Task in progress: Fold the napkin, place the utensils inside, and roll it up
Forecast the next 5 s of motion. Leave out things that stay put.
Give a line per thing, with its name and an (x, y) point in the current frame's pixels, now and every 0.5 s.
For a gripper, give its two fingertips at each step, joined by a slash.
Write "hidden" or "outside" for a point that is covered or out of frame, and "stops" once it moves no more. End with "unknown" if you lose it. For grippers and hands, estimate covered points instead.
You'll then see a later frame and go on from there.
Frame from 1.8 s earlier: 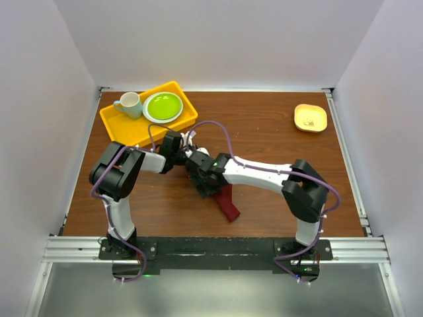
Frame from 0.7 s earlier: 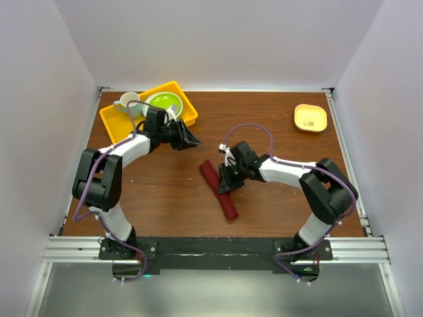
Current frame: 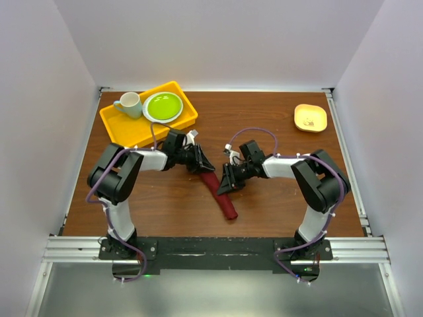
robot's left gripper: (213, 170)/(214, 169) (214, 169)/(215, 168) (214, 170)/(216, 169) (214, 170)/(216, 169) (214, 170)/(216, 169) (214, 170)/(215, 169) (212, 169)/(215, 168) (188, 143)/(195, 140) (214, 167)/(214, 166) stops
robot's right gripper: (218, 193)/(220, 194) (216, 195)/(225, 192) (231, 212)/(241, 209) (227, 208)/(238, 205) (229, 201)/(242, 197) (210, 195)/(223, 185) (220, 191)/(221, 190) (215, 189)/(216, 189) (218, 188)/(219, 189) (218, 187)/(229, 185) (233, 202)/(243, 198)

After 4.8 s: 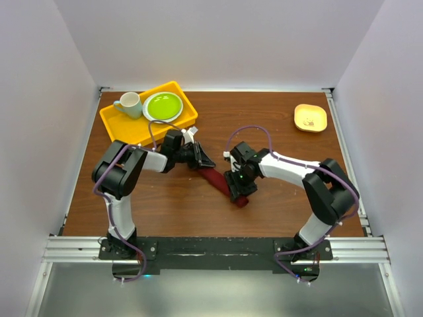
robot's left gripper: (214, 165)/(215, 165) (214, 166)/(214, 166) (214, 166)/(214, 166) (213, 161)/(215, 160) (215, 158)/(216, 157) (213, 165)/(213, 165) (212, 167)/(212, 167) (209, 165)/(209, 165) (204, 167)/(204, 167) (202, 163)/(202, 163) (203, 160)/(204, 160)
robot's right gripper: (232, 201)/(241, 198) (220, 187)/(232, 184) (226, 199)/(229, 199) (218, 183)/(221, 183) (223, 182)/(224, 183) (226, 189)/(227, 189) (231, 191)/(232, 191) (235, 190)/(236, 190) (239, 193)/(240, 193) (240, 190)/(242, 190) (241, 189)/(242, 190)

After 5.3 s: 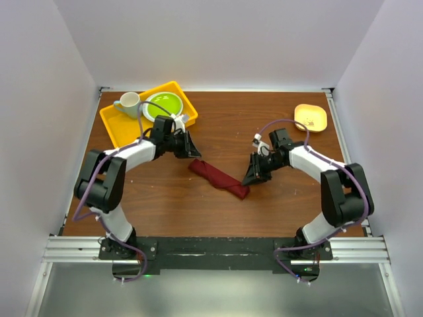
dark red rolled napkin: (219, 179) (219, 179) (219, 179) (219, 179) (219, 179) (219, 179) (219, 179) (200, 183) (162, 184) (129, 176) (128, 175)
robot's left gripper: (200, 156)/(200, 156) (195, 152)/(200, 150) (191, 166)/(204, 161) (215, 177)/(232, 165) (213, 186)/(226, 172) (217, 187)/(227, 173) (217, 189)/(223, 179) (210, 186)/(212, 181) (164, 193)/(164, 187) (131, 182)/(131, 176) (129, 184)/(132, 167)
robot's right gripper: (242, 184)/(244, 184) (222, 165)/(237, 160) (230, 165)/(251, 158) (270, 162)/(295, 163) (272, 176)/(297, 175) (271, 177)/(296, 174) (270, 178)/(295, 175) (269, 179)/(294, 175) (267, 180)/(291, 176) stops

